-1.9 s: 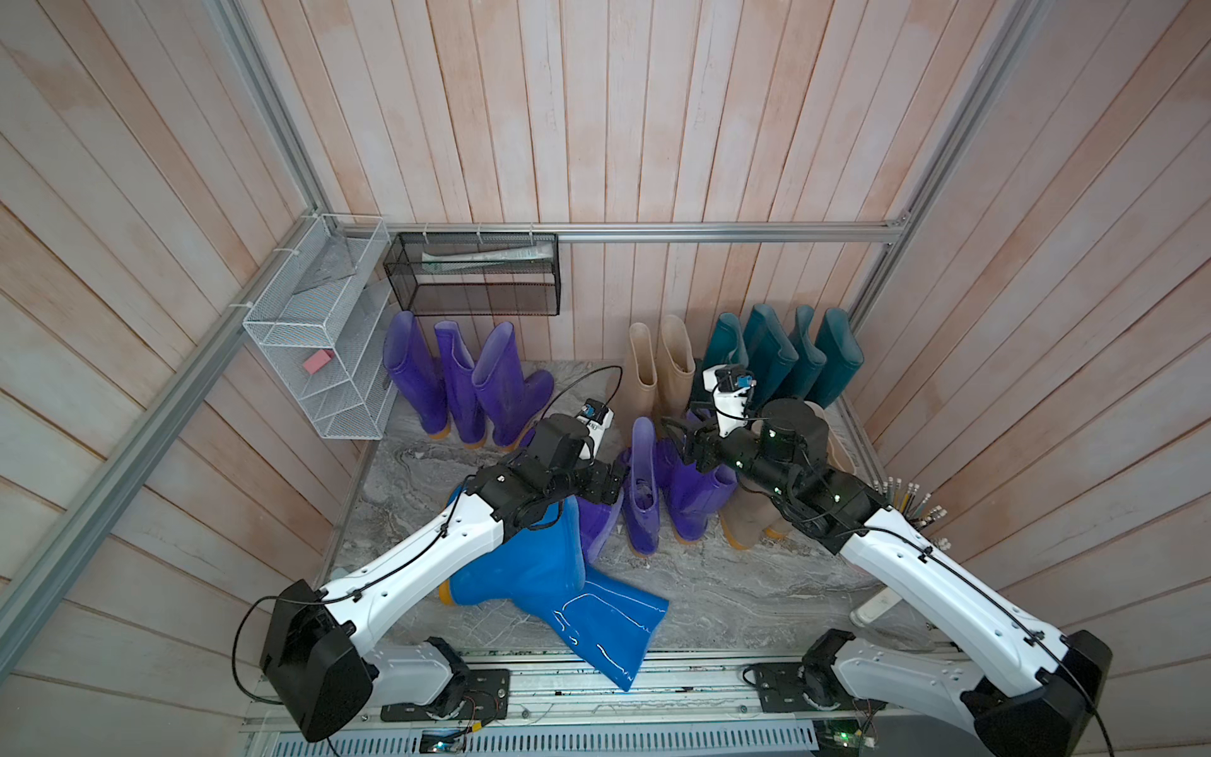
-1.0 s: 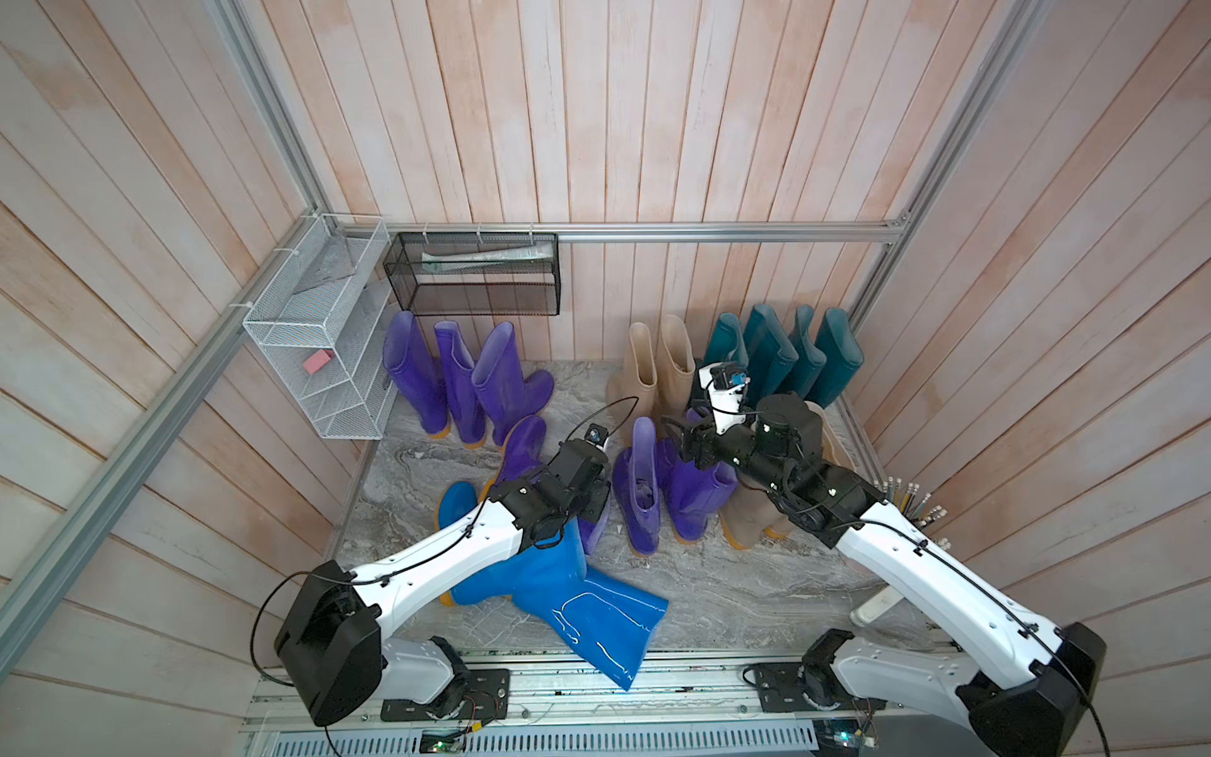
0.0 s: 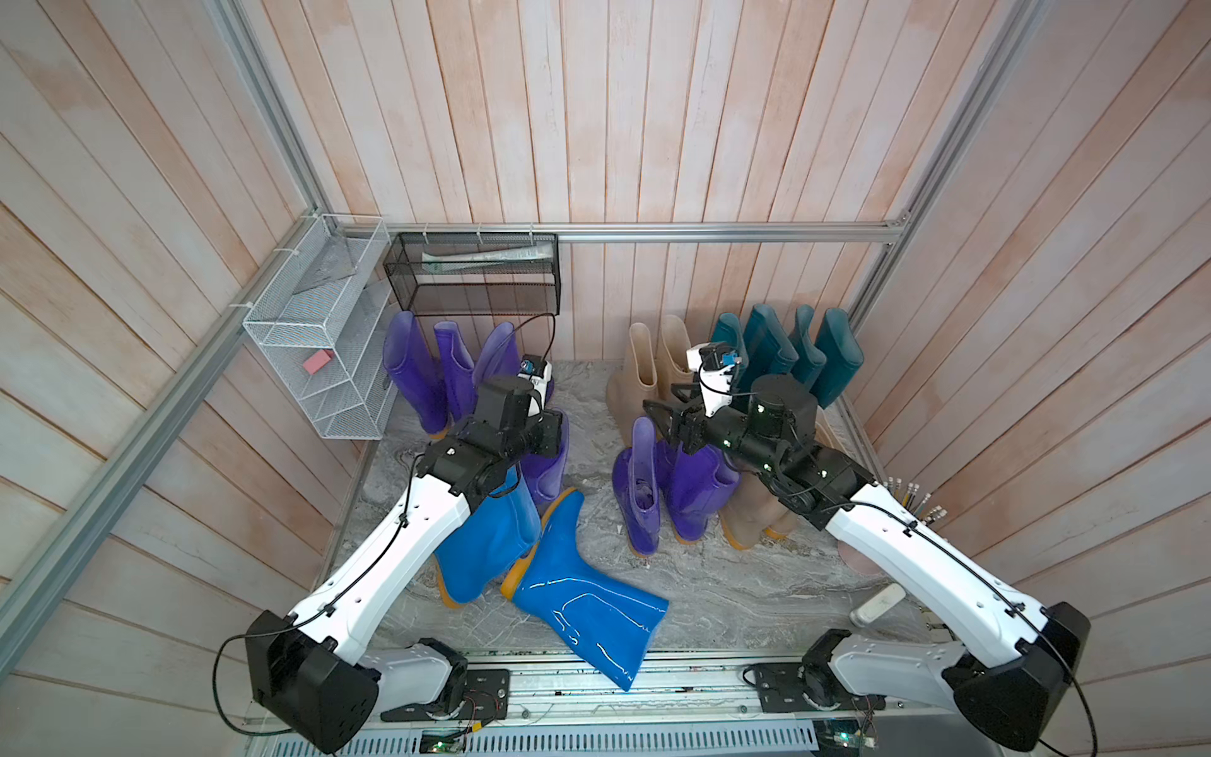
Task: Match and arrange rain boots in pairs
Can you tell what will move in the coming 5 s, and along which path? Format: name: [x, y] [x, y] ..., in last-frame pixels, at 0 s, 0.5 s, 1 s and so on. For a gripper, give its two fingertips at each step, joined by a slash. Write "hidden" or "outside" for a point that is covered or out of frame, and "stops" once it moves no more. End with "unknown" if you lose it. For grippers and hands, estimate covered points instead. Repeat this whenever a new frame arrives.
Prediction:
purple rain boot: [543, 460] [561, 429] [579, 397] [581, 380] [596, 371] [597, 371] [595, 370] [589, 371] [580, 376] stops
blue rain boot: [486, 539] [500, 538] [513, 537] stops
robot's left gripper: [553, 415]/[553, 415] [558, 380]/[559, 380] [572, 350]/[573, 350] [564, 334]/[564, 334] [568, 326]/[592, 324] [597, 347]/[638, 353] [593, 377]/[627, 380] [599, 368]/[623, 372] [589, 387]/[590, 387] [558, 387]/[559, 387] [574, 376]/[575, 376]
robot's right gripper: [645, 403]/[670, 388] [637, 405]/[662, 390] [643, 407]/[669, 392] [653, 411]/[679, 396] [655, 412]/[681, 397] [666, 408]/[696, 394] stops

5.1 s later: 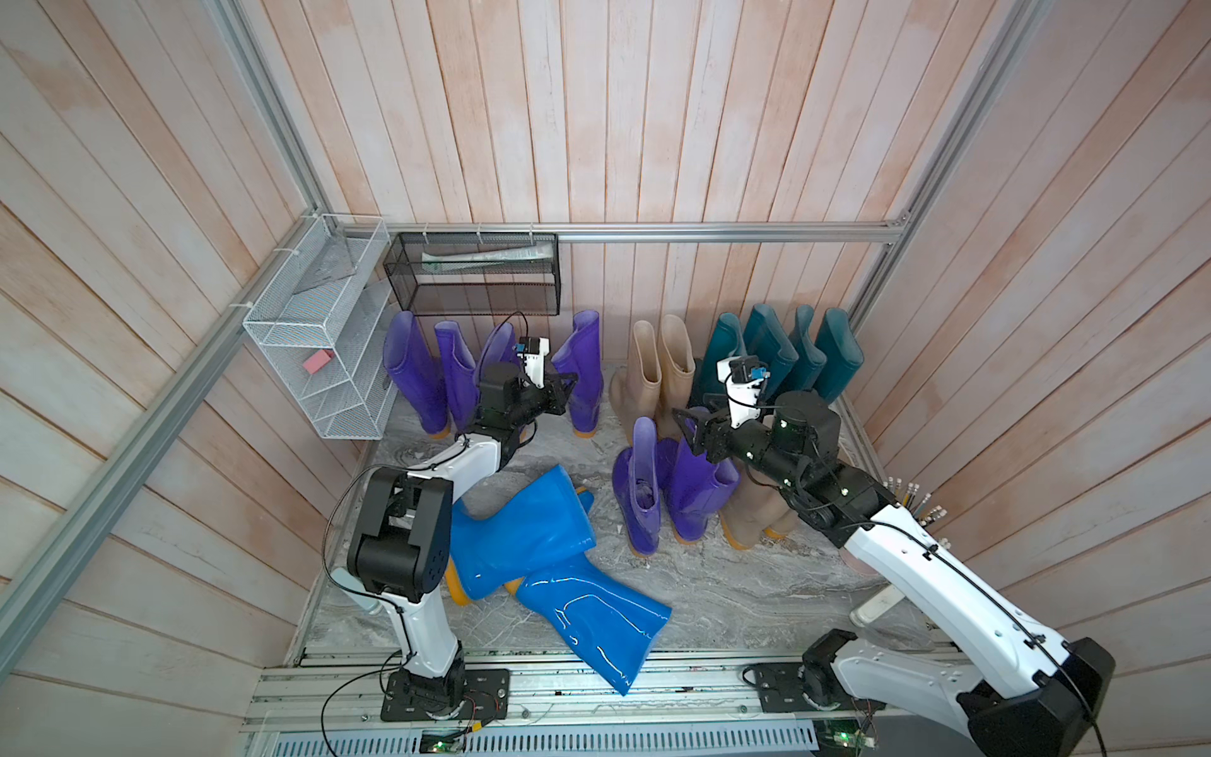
purple rain boot: [509, 388] [509, 388] [509, 388] [516, 382] [524, 375] [524, 375] [524, 375] [539, 377] stops
robot's left gripper: [574, 376]/[577, 376] [525, 352]/[563, 354] [480, 437]/[513, 425] [502, 419]/[520, 413] [533, 399]/[533, 399] [525, 399]/[558, 391] [519, 384]/[545, 378] [541, 387]/[542, 387] [541, 385]/[542, 385] [558, 383]/[560, 383] [519, 363]/[555, 361]

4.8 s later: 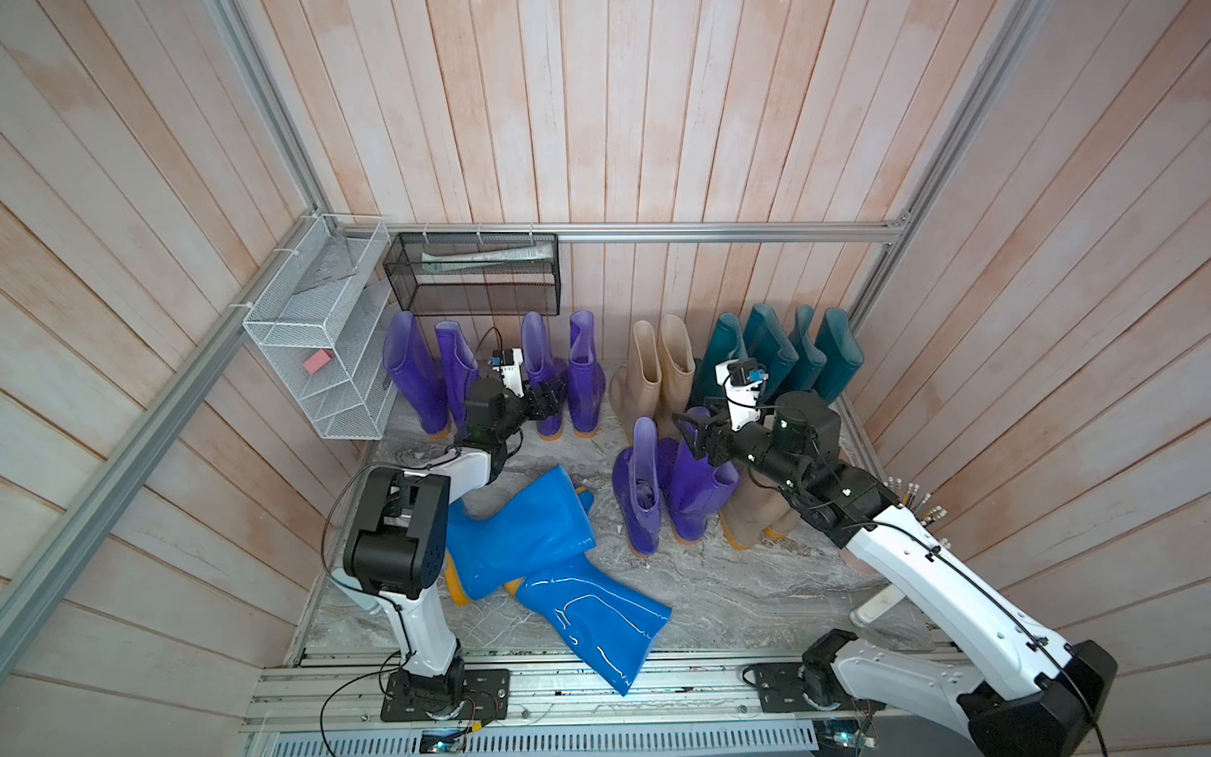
blue rain boot: [513, 537] [513, 537] [498, 541] [481, 546] [475, 530] stops
blue rain boot: [587, 594] [587, 594] [587, 594] [587, 594] [587, 594] [587, 594] [587, 594] [587, 594] [587, 594] [578, 580] [570, 564]
robot's left gripper: [537, 380]/[565, 379] [554, 404]/[598, 405] [545, 493]/[589, 495] [542, 483]/[542, 483] [425, 501]/[462, 488] [442, 444]/[493, 437] [488, 402]/[547, 405] [464, 422]/[521, 417] [462, 432]/[519, 426] stops
robot's right gripper: [674, 415]/[704, 401] [674, 414]/[703, 398] [675, 430]/[703, 412] [662, 431]/[680, 418] [575, 472]/[594, 451] [626, 479]/[650, 457] [686, 516]/[705, 508] [664, 591]/[687, 579] [653, 617]/[671, 606] [645, 591]/[646, 590] [608, 550]/[609, 549]

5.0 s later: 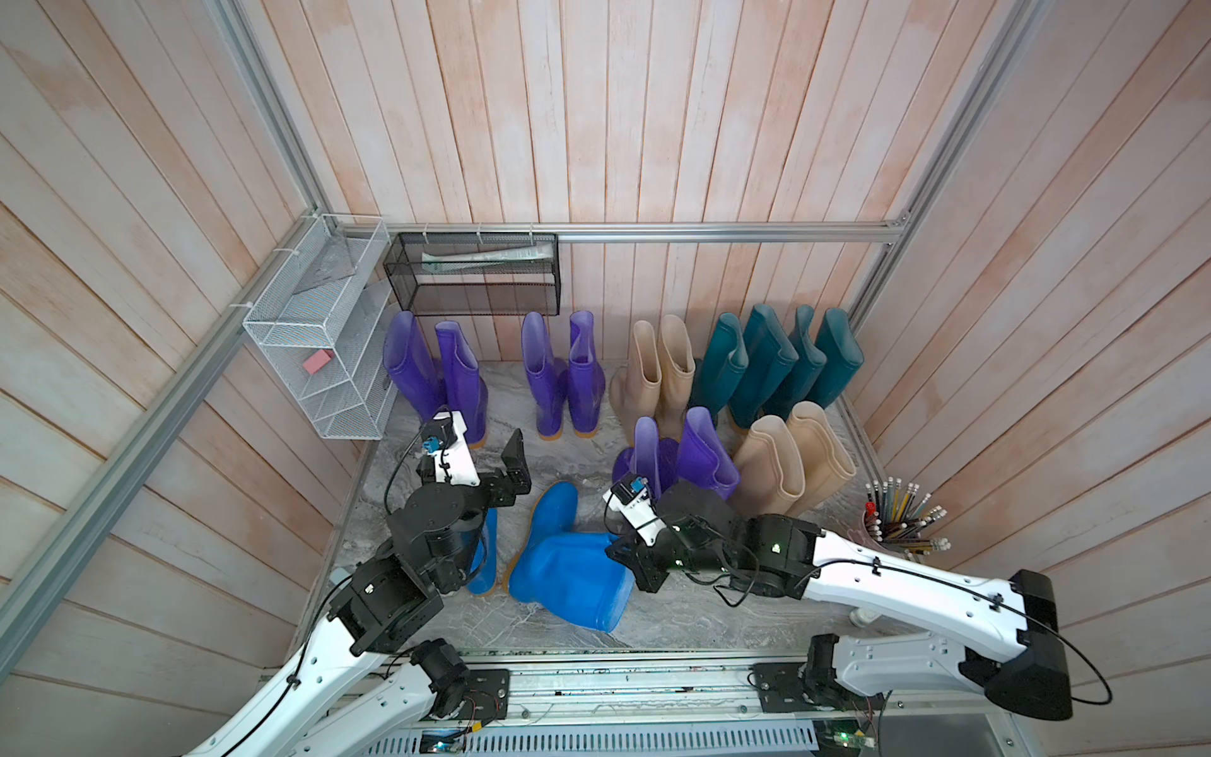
blue rain boot: [475, 524] [473, 524] [470, 524] [469, 524] [470, 525] [472, 526] [474, 526] [477, 523] [493, 506] [518, 494] [524, 488]
blue rain boot: [570, 564] [535, 548] [520, 545] [517, 544] [522, 539] [550, 518] [580, 498] stops
robot's left gripper: [463, 438]/[520, 433] [454, 440]/[511, 436] [430, 448]/[488, 441] [407, 462]/[470, 447] [404, 463]/[467, 447] [396, 460]/[456, 440] [436, 464]/[475, 454] [467, 464]/[468, 463] [500, 448]/[502, 448] [521, 438]/[522, 438] [523, 434]/[524, 434]
robot's right gripper: [608, 551]/[609, 549] [559, 510]/[564, 504] [520, 495]/[531, 479] [506, 513]/[531, 488] [511, 502]/[513, 501] [546, 476]/[548, 475] [573, 463]/[575, 461] [586, 454]/[588, 453] stops

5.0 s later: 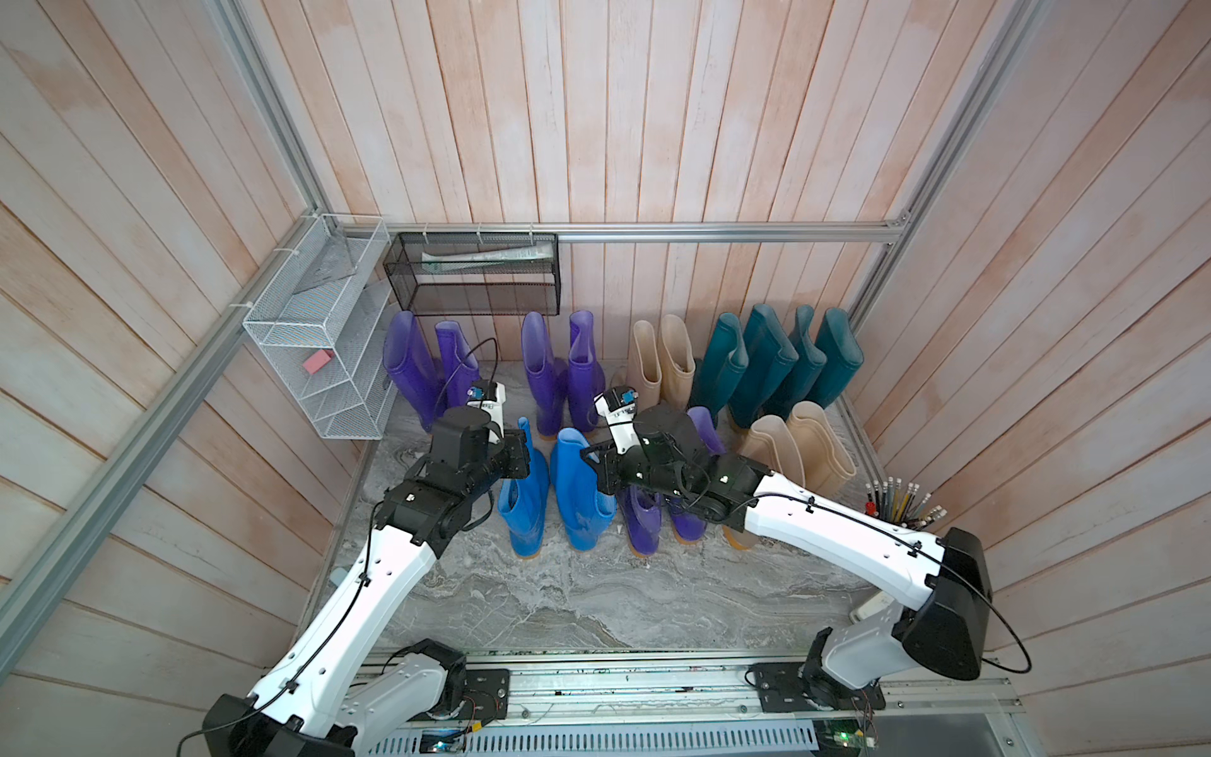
light purple rain boot: [640, 486] [640, 486] [640, 486] [640, 486] [640, 486] [640, 486] [640, 486] [629, 482] [617, 478] stops
light purple rain boot: [696, 477] [696, 477] [696, 477] [696, 477] [696, 477] [696, 477] [696, 477] [675, 479] [657, 480] stops
robot's left gripper: [522, 435]/[524, 435] [520, 434]/[522, 434] [529, 429]/[530, 428] [505, 426]/[525, 423] [484, 412]/[524, 408] [499, 378]/[541, 378] [499, 391]/[541, 392] stops
robot's right gripper: [582, 452]/[584, 451] [579, 452]/[580, 451] [559, 445]/[560, 444] [563, 443]/[568, 443] [578, 418]/[599, 412] [664, 426]/[704, 413] [649, 445]/[697, 431] [655, 444]/[657, 443] [626, 436]/[628, 436] [619, 441]/[628, 439] [687, 421]/[716, 417]

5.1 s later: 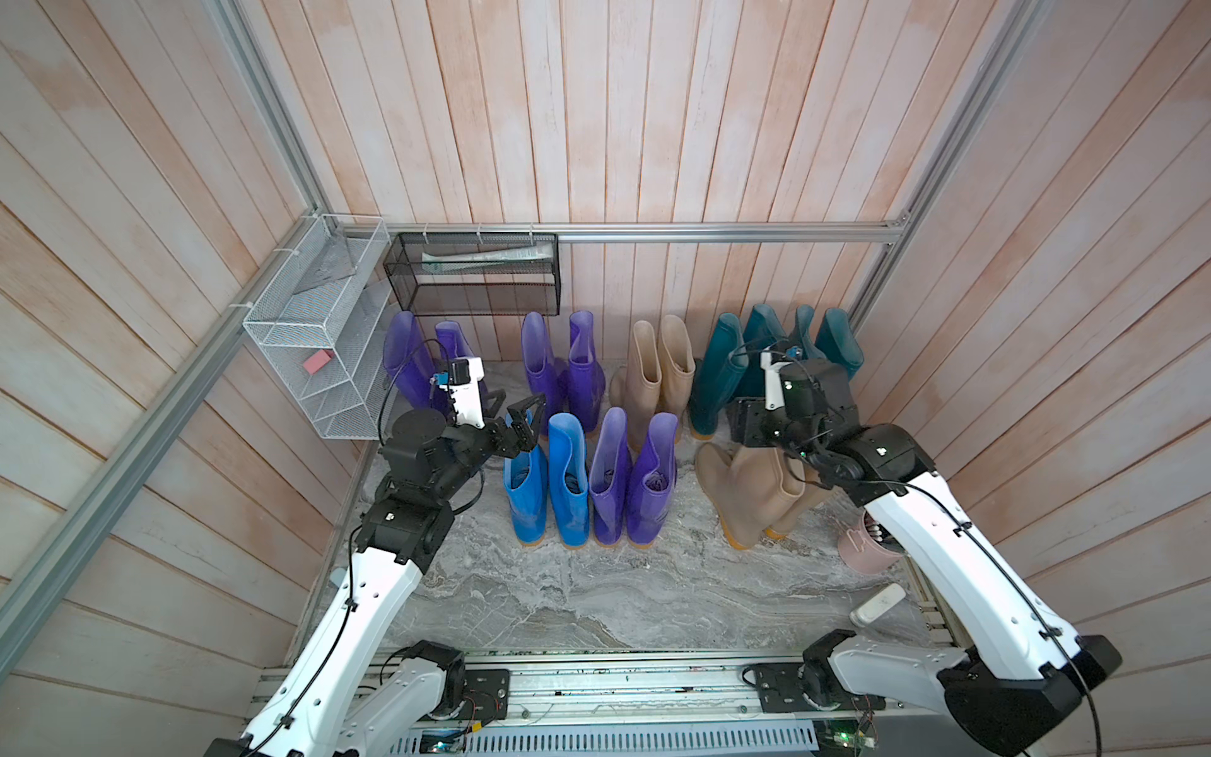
beige rain boot: [751, 484] [751, 484] [751, 484] [751, 484] [751, 484] [751, 484] [751, 484] [751, 484] [750, 484] [735, 482] [710, 473]
robot's right gripper: [728, 409]/[765, 409] [788, 437]/[834, 442] [792, 436]/[793, 436] [782, 427]/[810, 431] [793, 438]/[838, 443] [787, 445]/[794, 445] [780, 444]/[801, 446] [803, 449]/[837, 454] [787, 459]/[809, 462] [774, 460]/[775, 460] [726, 448]/[727, 448]

